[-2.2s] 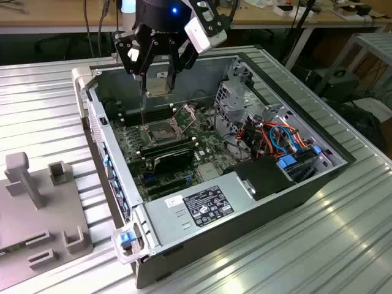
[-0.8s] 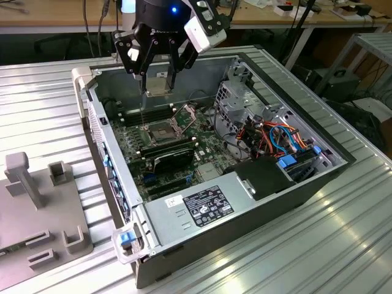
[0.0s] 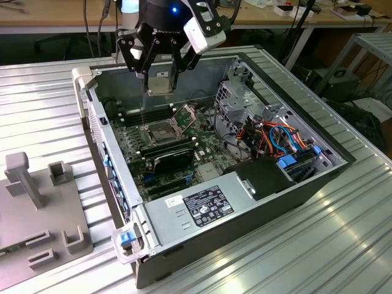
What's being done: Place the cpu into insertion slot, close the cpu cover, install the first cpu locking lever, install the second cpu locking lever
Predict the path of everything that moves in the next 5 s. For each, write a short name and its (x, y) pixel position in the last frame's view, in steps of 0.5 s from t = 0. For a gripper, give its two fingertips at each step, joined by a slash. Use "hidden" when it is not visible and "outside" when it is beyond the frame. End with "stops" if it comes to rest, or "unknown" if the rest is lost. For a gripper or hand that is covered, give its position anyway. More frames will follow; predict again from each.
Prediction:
silver square CPU: (159, 86) (158, 85) (158, 85) (158, 88) (158, 91) (159, 94) (159, 97) (159, 98) (159, 101) stops
gripper: (171, 87)/(147, 88) (171, 87)/(147, 87) (169, 87)/(146, 87) (170, 90)/(146, 89) (170, 94)/(146, 91) (170, 99)/(147, 95) (171, 100)/(149, 95) (170, 101)/(149, 96) (170, 105)/(149, 99) stops

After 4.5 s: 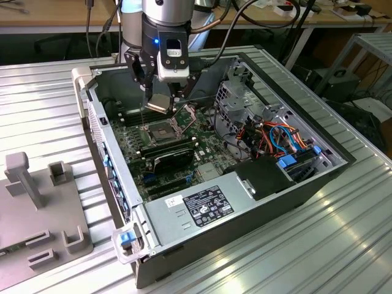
gripper: (171, 107)/(150, 100) (171, 107)/(150, 100) (170, 108)/(150, 100) (170, 110)/(151, 101) (169, 113)/(152, 102) (169, 113)/(153, 102) (168, 112)/(152, 102) (166, 109)/(151, 98) (166, 110)/(152, 98) (165, 111)/(152, 99) (164, 113)/(153, 100)

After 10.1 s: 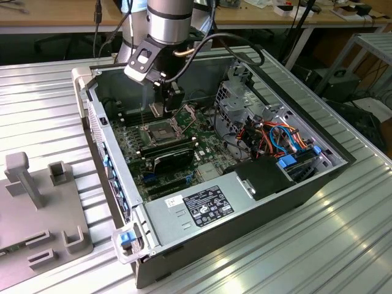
silver square CPU: (160, 108) (160, 110) (161, 113) (161, 116) (161, 118) (161, 122) (161, 124) (162, 125) (162, 127) stops
gripper: (166, 116)/(159, 104) (165, 119)/(159, 106) (166, 121)/(159, 108) (166, 123)/(159, 111) (167, 125)/(160, 113) (166, 129)/(159, 117) (166, 131)/(159, 119) (167, 132)/(160, 120) (166, 134)/(159, 122) stops

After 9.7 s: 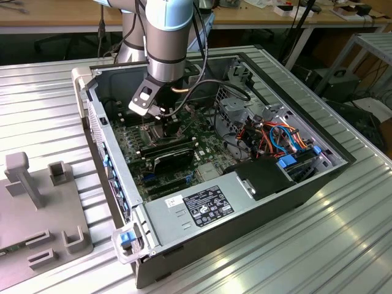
gripper: (166, 137)/(159, 125) (166, 137)/(159, 125) (166, 137)/(159, 125) (166, 137)/(160, 125) (167, 137)/(160, 125) (167, 138)/(159, 124) (167, 136)/(159, 123) (168, 132)/(160, 118) (166, 129)/(162, 121) (165, 125)/(163, 124) (164, 124)/(164, 124)

